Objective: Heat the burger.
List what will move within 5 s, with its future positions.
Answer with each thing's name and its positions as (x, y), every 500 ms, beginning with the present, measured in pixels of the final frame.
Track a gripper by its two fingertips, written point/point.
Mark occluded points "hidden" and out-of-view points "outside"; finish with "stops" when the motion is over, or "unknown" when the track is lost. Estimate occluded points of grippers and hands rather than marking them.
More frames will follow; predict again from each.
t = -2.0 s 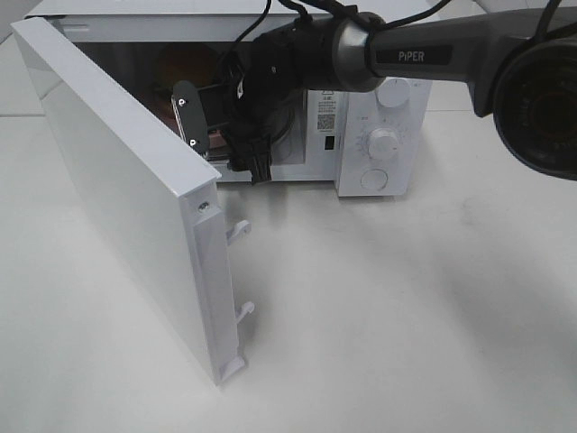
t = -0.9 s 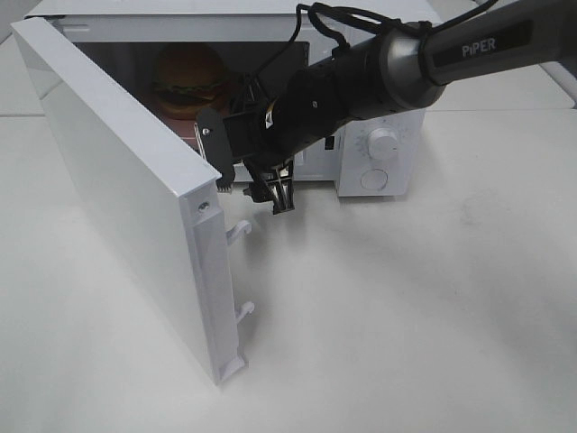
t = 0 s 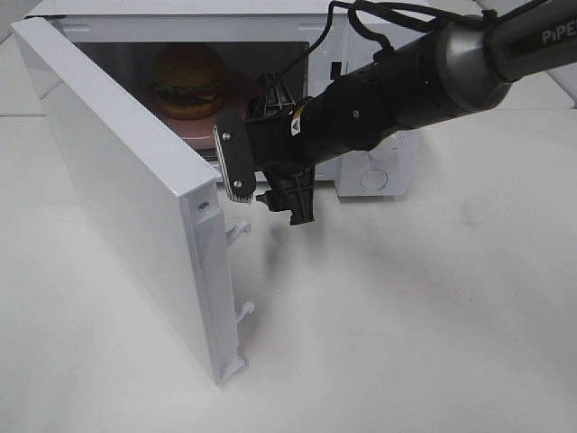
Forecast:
right gripper: (258, 198)/(249, 110) (262, 195)/(257, 105) (261, 186)/(261, 96) (259, 187)/(265, 96) (283, 182)/(295, 92) (317, 217)/(335, 122) (376, 255)/(417, 162) (449, 278)/(508, 189) outside outside outside

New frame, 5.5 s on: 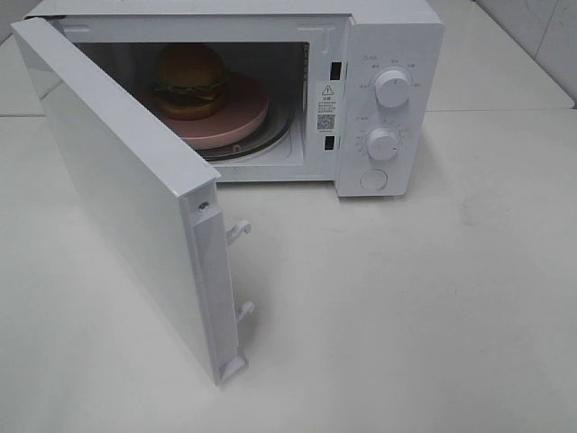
white microwave door: (135, 191) (135, 191) (135, 191) (135, 191) (135, 191) (135, 191) (135, 191) (135, 191) (135, 191) (151, 179) (171, 162)
left gripper: outside outside outside outside outside outside outside outside (38, 184)/(41, 195) (111, 177)/(114, 188) (175, 159)/(178, 169)

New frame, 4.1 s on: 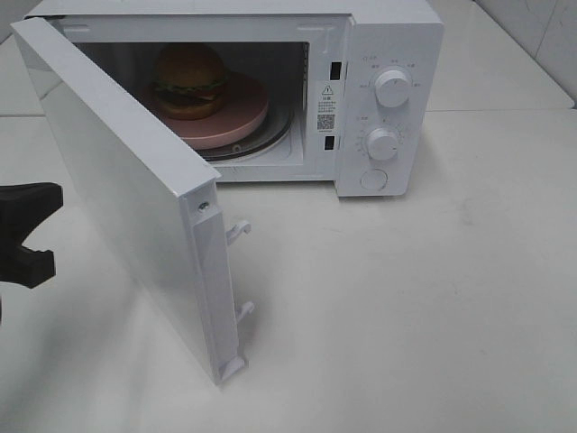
white microwave door: (135, 191) (156, 175) (175, 157) (188, 138) (192, 123) (193, 112) stops
left gripper: (59, 189)/(61, 200) (125, 174)/(128, 184) (185, 154)/(189, 163) (236, 129)/(239, 137) (272, 108)/(276, 115) (296, 97)/(301, 103) (307, 99)/(312, 104) (300, 103)/(313, 110) (262, 151)/(304, 167) (205, 226)/(288, 254) (112, 218)/(208, 233)

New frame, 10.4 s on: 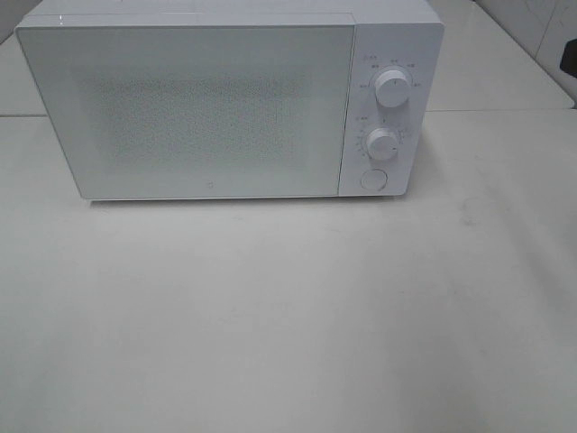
right gripper: (561, 66)/(570, 43) (532, 103)/(543, 87) (481, 133)/(510, 127) (411, 160)/(471, 168) (376, 165)/(437, 175) (374, 159)/(433, 168) (371, 151)/(430, 159) (359, 143)/(422, 150) (348, 137)/(414, 142) (348, 137)/(411, 142) (362, 136)/(401, 141)

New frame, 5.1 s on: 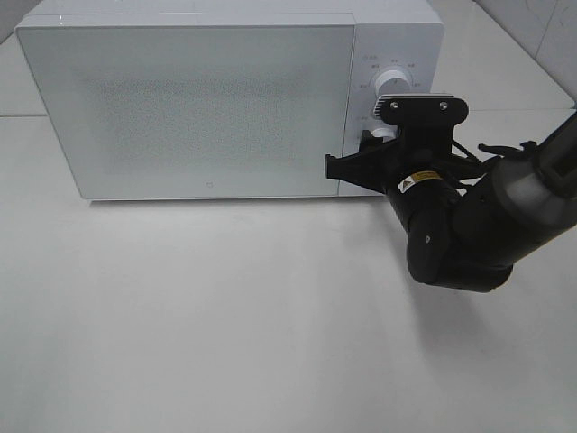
right gripper: (365, 136)/(399, 141) (367, 135)/(398, 143) (371, 131)/(395, 149) (381, 129)/(383, 158) (387, 128)/(376, 159) (388, 128)/(376, 159) (388, 128)/(377, 160) (381, 140)/(378, 163) (373, 155)/(378, 165) (364, 170)/(379, 168) (358, 171)/(374, 164)

